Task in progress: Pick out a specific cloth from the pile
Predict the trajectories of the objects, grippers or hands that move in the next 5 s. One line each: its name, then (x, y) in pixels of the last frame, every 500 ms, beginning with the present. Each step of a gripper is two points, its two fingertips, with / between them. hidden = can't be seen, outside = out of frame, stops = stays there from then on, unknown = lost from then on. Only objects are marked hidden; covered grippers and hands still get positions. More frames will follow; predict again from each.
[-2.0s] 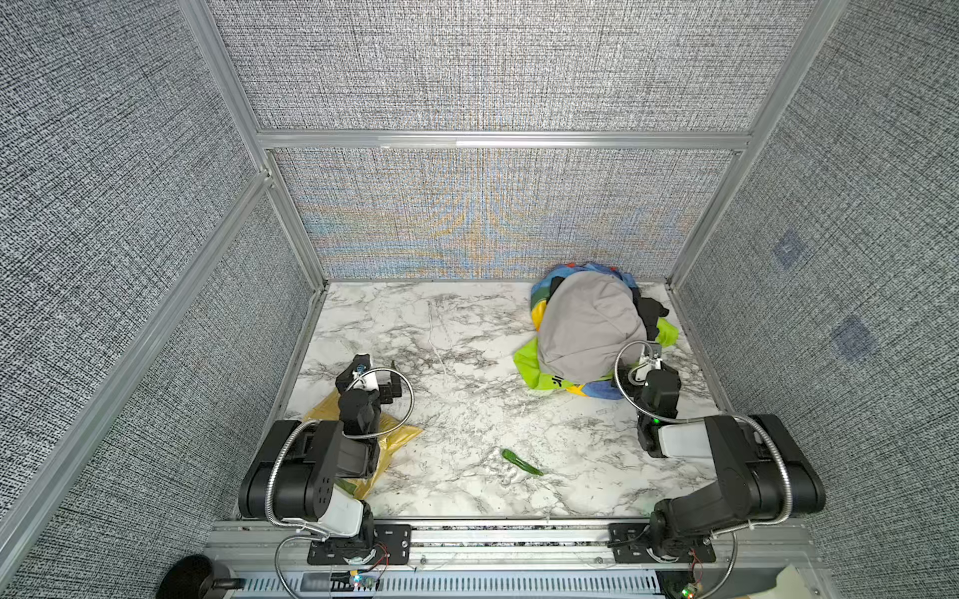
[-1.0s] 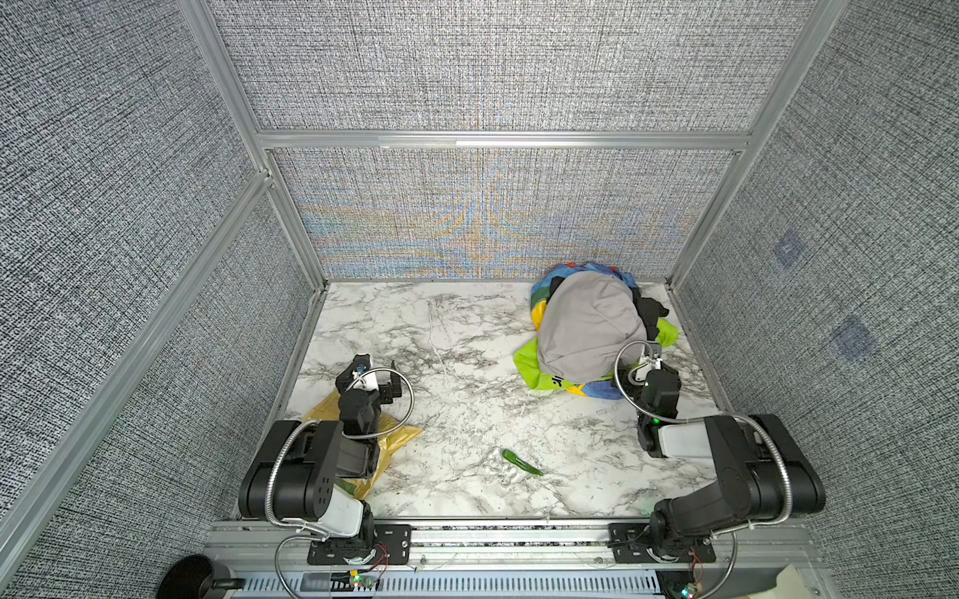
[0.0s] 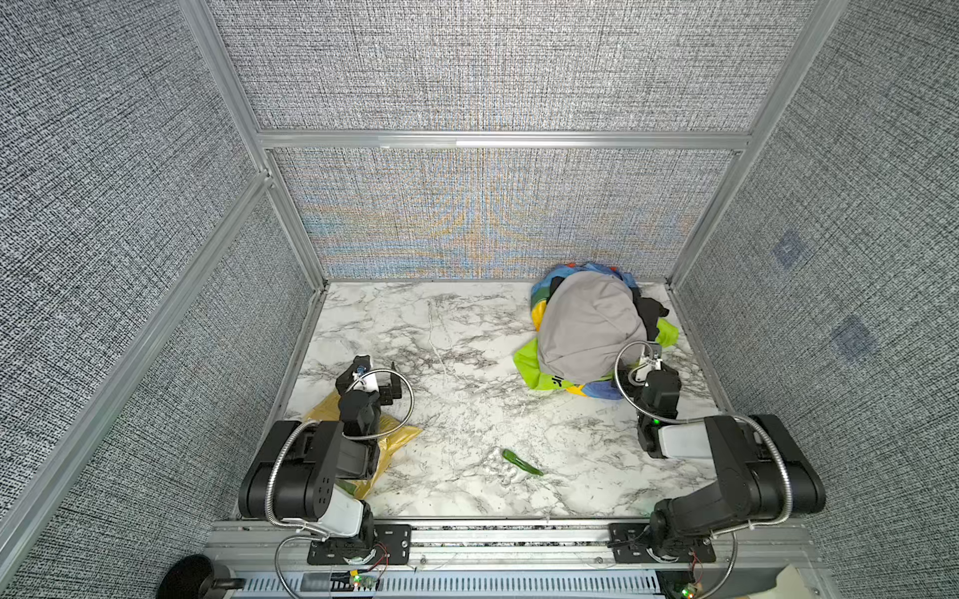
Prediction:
grey cloth: (590, 326) (590, 326) (590, 326) (590, 326) (590, 326) (590, 326) (590, 326) (599, 317) (608, 311) stops
robot's left gripper: (354, 363)/(391, 362) (354, 367)/(392, 366) (349, 358)/(389, 355) (359, 300)/(400, 298) (409, 279)/(443, 289) (425, 287)/(454, 300) (428, 289)/(456, 299) stops
robot's right gripper: (620, 360)/(659, 365) (623, 364)/(663, 369) (632, 355)/(674, 362) (639, 336)/(683, 343) (628, 331)/(669, 340) (606, 346)/(642, 357) (591, 341)/(608, 347) (628, 300)/(630, 301) (657, 281)/(660, 282) (639, 302)/(661, 310) (605, 321)/(634, 327)

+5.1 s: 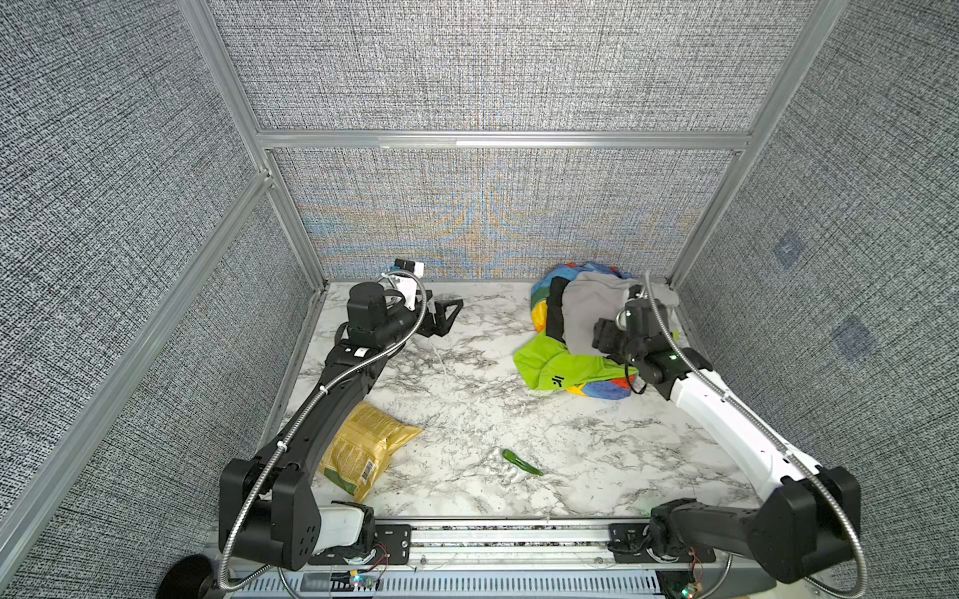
lime green cloth: (584, 359) (584, 359) (584, 359) (584, 359) (584, 359) (584, 359) (584, 359) (587, 350) (594, 337) (593, 331) (576, 338)
black cloth: (599, 320) (599, 320) (599, 320) (599, 320) (599, 320) (599, 320) (599, 320) (599, 320) (597, 317) (591, 309) (579, 309)
robot's left gripper: (433, 292)/(461, 303) (437, 294)/(464, 306) (446, 295)/(473, 311) (450, 313)/(478, 332) (453, 342)/(479, 363) stops
robot's right gripper: (596, 326)/(625, 332) (557, 358)/(584, 364) (545, 361)/(566, 368) (554, 362)/(556, 362) (553, 355)/(557, 357) (537, 365)/(563, 374) (550, 376)/(553, 377) (557, 353)/(559, 353) (571, 335)/(574, 335) (585, 322)/(587, 322) (571, 317)/(574, 317)

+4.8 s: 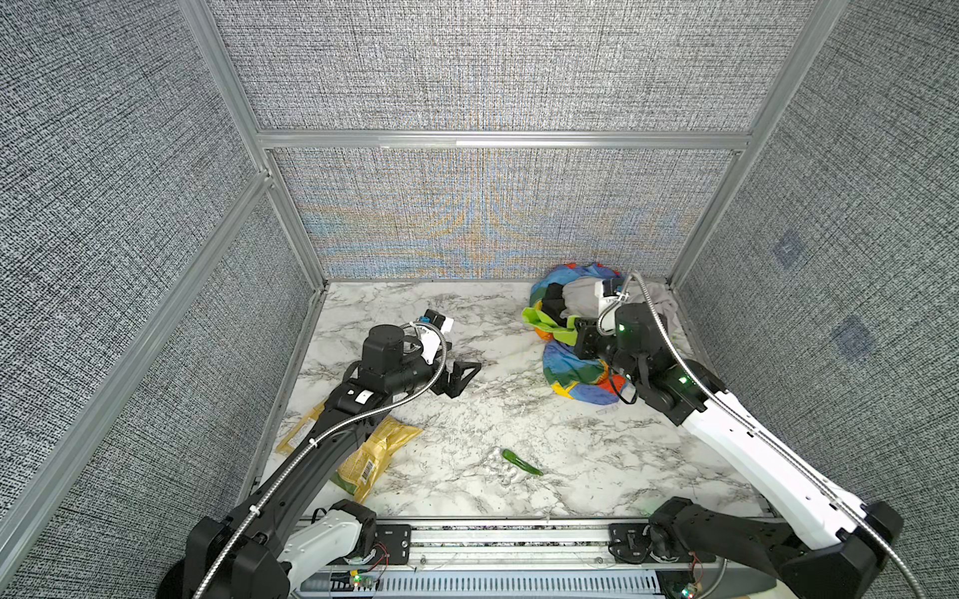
lime green cloth: (580, 329) (569, 354) (563, 369) (563, 374) (563, 378) (563, 376) (568, 377) (585, 344) (597, 337) (591, 346) (590, 347)
grey cloth: (605, 304) (595, 314) (590, 318) (590, 319) (590, 320) (595, 320) (598, 322) (611, 299) (642, 306) (645, 313) (648, 315)
black cloth: (581, 305) (576, 316) (573, 319) (573, 321) (574, 322) (574, 322) (571, 323) (583, 304) (608, 299) (606, 310) (605, 311)
robot's left gripper: (453, 344)/(480, 364) (454, 345)/(481, 365) (498, 359)/(524, 378) (542, 359)/(550, 363) (541, 361)/(541, 361) (535, 342)/(540, 342) (512, 350)/(533, 353) (499, 352)/(525, 358) (514, 356)/(540, 367) (512, 360)/(539, 372) (499, 360)/(528, 372)
robot's right gripper: (575, 320)/(578, 320) (560, 315)/(562, 315) (551, 329)/(553, 329) (551, 336)/(553, 336) (569, 351)/(605, 357) (561, 368)/(596, 369) (569, 371)/(579, 371) (591, 311)/(595, 312) (629, 324)/(632, 325) (621, 341)/(634, 349) (609, 333)/(644, 346)

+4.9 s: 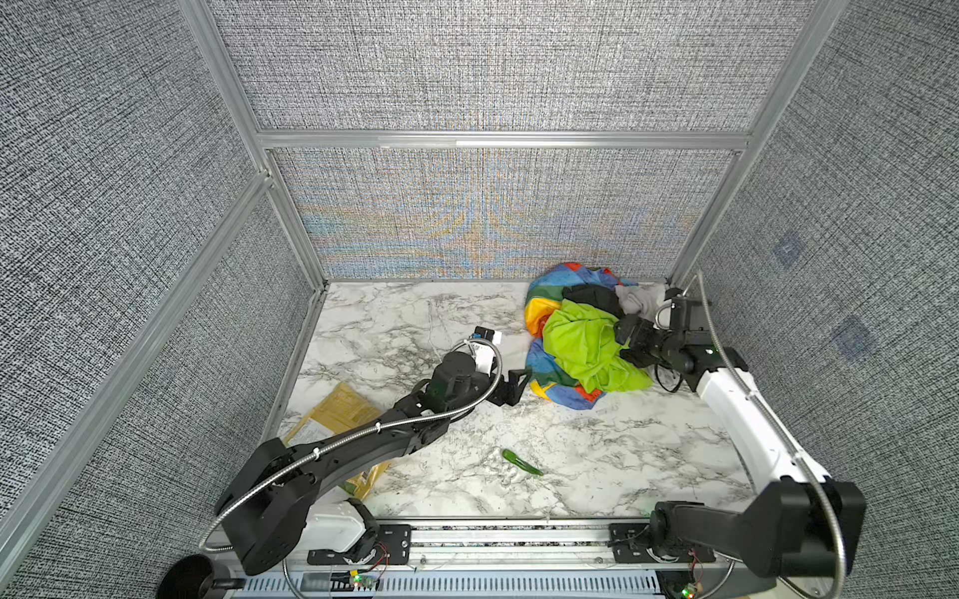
lime green cloth: (590, 347) (588, 347) (589, 347) (603, 335) (617, 322) (619, 314) (611, 304) (589, 281) (534, 287) (478, 309) (446, 328)
grey cloth: (647, 314) (650, 318) (650, 319) (653, 322) (655, 326) stops
black cloth: (605, 311) (604, 310) (604, 310) (609, 316) (613, 323) (613, 330) (613, 336) (612, 338) (605, 335) (599, 331) (596, 330)
robot's left gripper: (503, 358)/(531, 370) (487, 369)/(515, 383) (489, 373)/(517, 387) (491, 375)/(519, 392) (491, 371)/(519, 389) (484, 365)/(511, 381) (480, 364)/(507, 379) (462, 357)/(487, 366) (426, 337)/(450, 339) (393, 339)/(418, 337) (395, 351)/(421, 347)
robot's right gripper: (616, 326)/(650, 341) (589, 354)/(621, 367) (602, 360)/(603, 361) (610, 336)/(612, 337) (621, 311)/(623, 312) (627, 285)/(629, 286) (625, 258)/(627, 258) (613, 229)/(615, 230) (531, 230)/(532, 230) (449, 262)/(450, 262) (442, 316)/(444, 316)

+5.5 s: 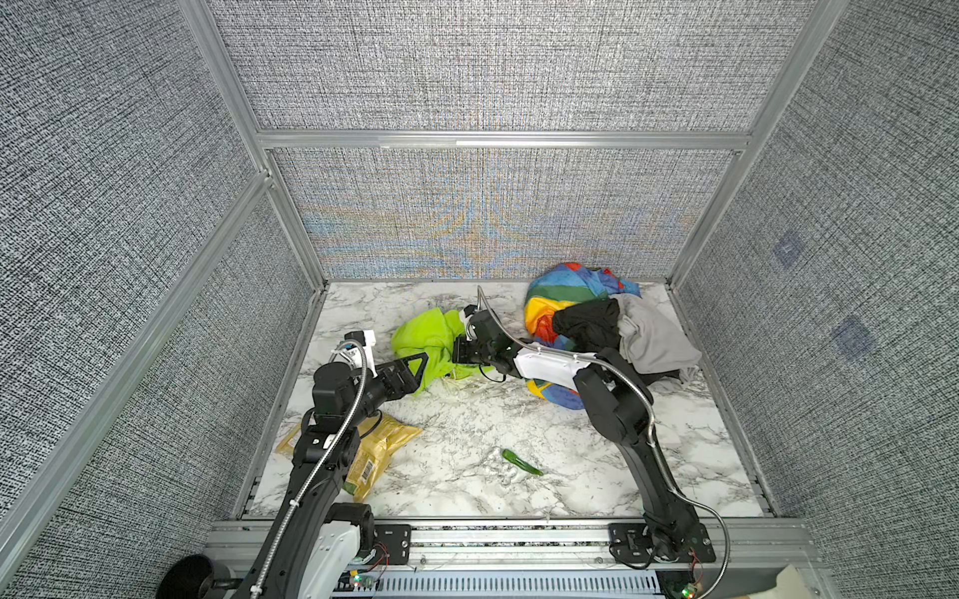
robot's left gripper: (400, 360)/(425, 355) (408, 372)/(431, 365) (431, 359)/(455, 353) (438, 344)/(465, 336) (440, 345)/(467, 337) (435, 334)/(462, 325) (424, 324)/(455, 317) (384, 339)/(422, 335) (353, 375)/(392, 368) (346, 373)/(384, 367) (348, 366)/(386, 362)
robot's right gripper: (448, 350)/(450, 350) (453, 358)/(458, 358) (464, 342)/(485, 341) (514, 343)/(540, 342) (533, 354)/(561, 351) (551, 355)/(581, 350) (557, 351)/(588, 345) (569, 352)/(606, 344) (589, 365)/(630, 361) (601, 362)/(642, 363) (616, 361)/(655, 364)

